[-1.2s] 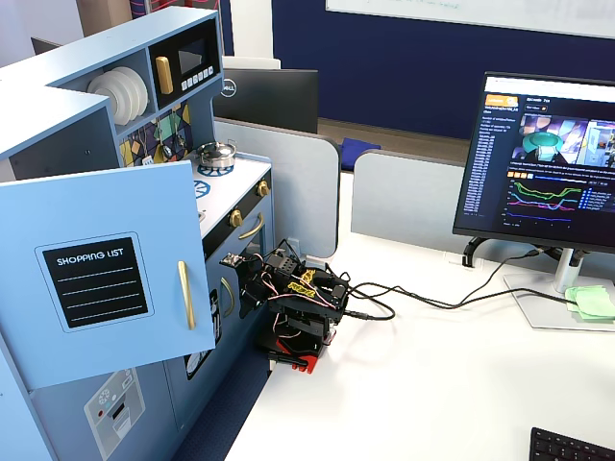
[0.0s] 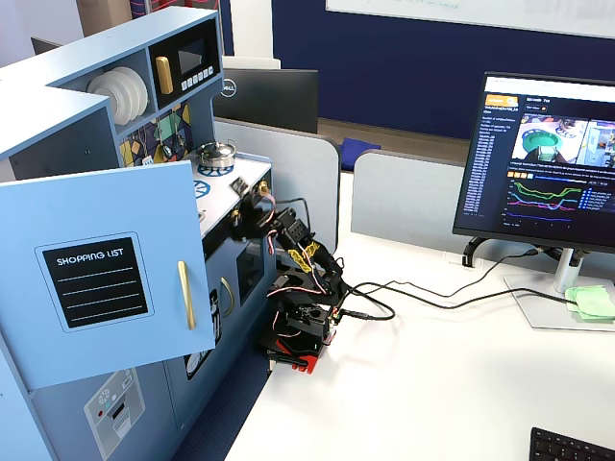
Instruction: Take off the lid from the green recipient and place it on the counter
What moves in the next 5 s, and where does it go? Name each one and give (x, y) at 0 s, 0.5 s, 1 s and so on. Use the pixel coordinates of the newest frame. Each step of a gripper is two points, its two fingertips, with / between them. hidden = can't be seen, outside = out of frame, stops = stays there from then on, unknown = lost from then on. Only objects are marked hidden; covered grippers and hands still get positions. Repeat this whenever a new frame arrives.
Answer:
gripper: (234, 239)/(238, 239) (216, 229)/(220, 228) (198, 219)/(201, 216) (180, 209)/(183, 205) (179, 208)/(182, 204) (187, 206)/(191, 202) (198, 203)/(203, 199) (209, 201)/(215, 196) (210, 202)/(219, 196) (221, 223)/(233, 217) (240, 274)/(246, 272)

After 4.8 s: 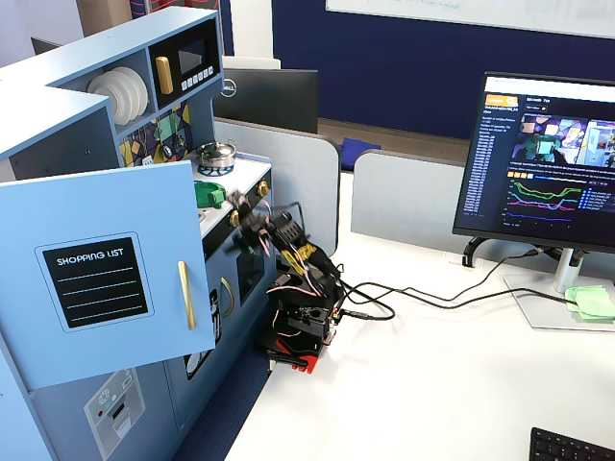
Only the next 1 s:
gripper: (239, 252)/(247, 250) (242, 307)/(245, 305) (241, 318)/(244, 316)

